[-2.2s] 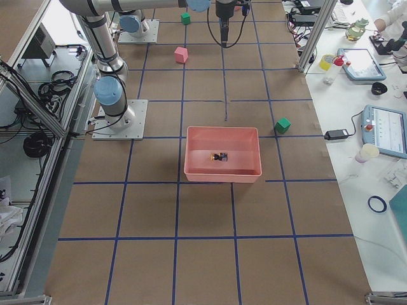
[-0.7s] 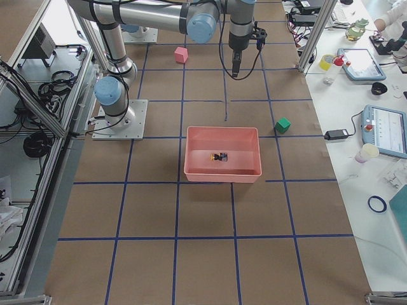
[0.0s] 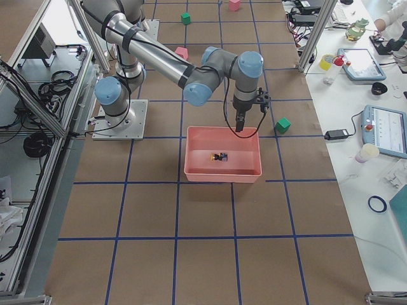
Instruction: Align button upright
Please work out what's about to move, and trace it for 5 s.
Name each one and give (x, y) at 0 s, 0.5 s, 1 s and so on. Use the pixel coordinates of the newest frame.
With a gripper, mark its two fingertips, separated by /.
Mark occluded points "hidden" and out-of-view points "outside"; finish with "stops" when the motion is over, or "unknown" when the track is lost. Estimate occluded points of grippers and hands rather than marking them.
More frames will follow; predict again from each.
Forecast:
robot's right gripper: (239, 115)/(238, 132) (232, 135)/(230, 151) (228, 140)/(227, 157) (228, 143)/(226, 159) (227, 144)/(226, 160) (229, 147)/(227, 163) (230, 148)/(229, 164) (229, 148)/(229, 164) (227, 147)/(226, 163) (224, 147)/(224, 163) (223, 151)/(223, 160)

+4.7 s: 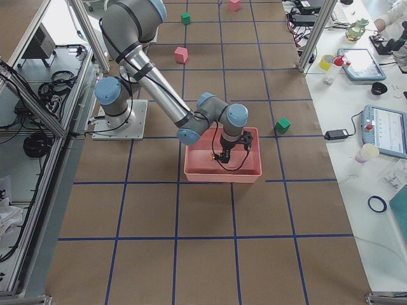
yellow-capped black push button: (219, 157) (220, 156) (221, 152) (224, 123) (228, 94) (231, 66) (225, 61) (223, 62) (221, 64) stops
robot's right gripper: (224, 147)/(223, 162) (222, 153)/(222, 159) (224, 153)/(224, 159) (237, 139)/(237, 145) (243, 97)/(243, 102) (233, 65)/(233, 69) (228, 60)/(227, 64) (226, 60)/(226, 64) (224, 63)/(224, 66) (222, 63)/(222, 67) (222, 59)/(222, 67)

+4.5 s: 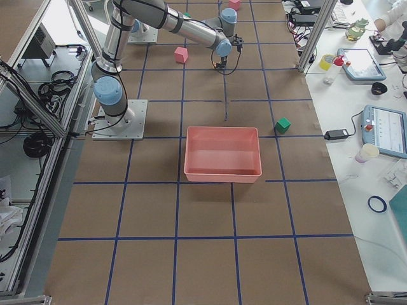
robot's left gripper: outside outside outside outside outside outside outside outside outside (220, 16)/(222, 24) (222, 35)/(224, 43)
robot's right gripper: (222, 63)/(222, 67) (222, 59)/(222, 66) (220, 51)/(221, 59) (221, 50)/(223, 60) (220, 39)/(222, 48) (219, 35)/(222, 46) stops

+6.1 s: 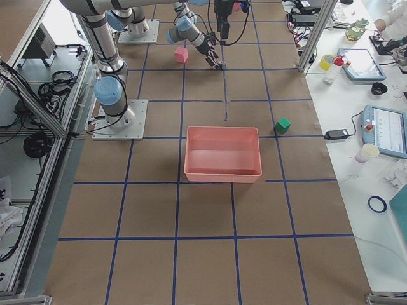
yellow-capped black push button: (219, 65) (220, 65) (221, 64) (225, 59) (228, 54) (228, 53) (227, 55) (226, 60) (225, 64) stops
robot's left gripper: (217, 58)/(218, 67) (216, 61)/(216, 70) (217, 64)/(217, 68) (221, 60)/(222, 64) (225, 53)/(226, 56) (223, 50)/(226, 52) (222, 57)/(227, 59) (220, 62)/(225, 64) (218, 58)/(230, 61) (220, 37)/(232, 41) (211, 11)/(222, 14)

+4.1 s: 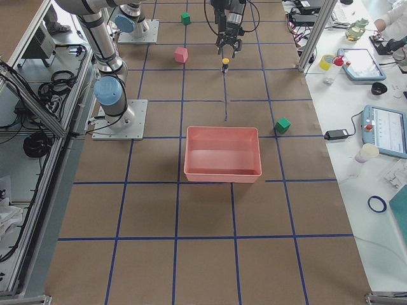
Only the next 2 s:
robot's left gripper: (219, 54)/(232, 57) (218, 30)/(231, 33) (208, 5)/(218, 8) outside outside

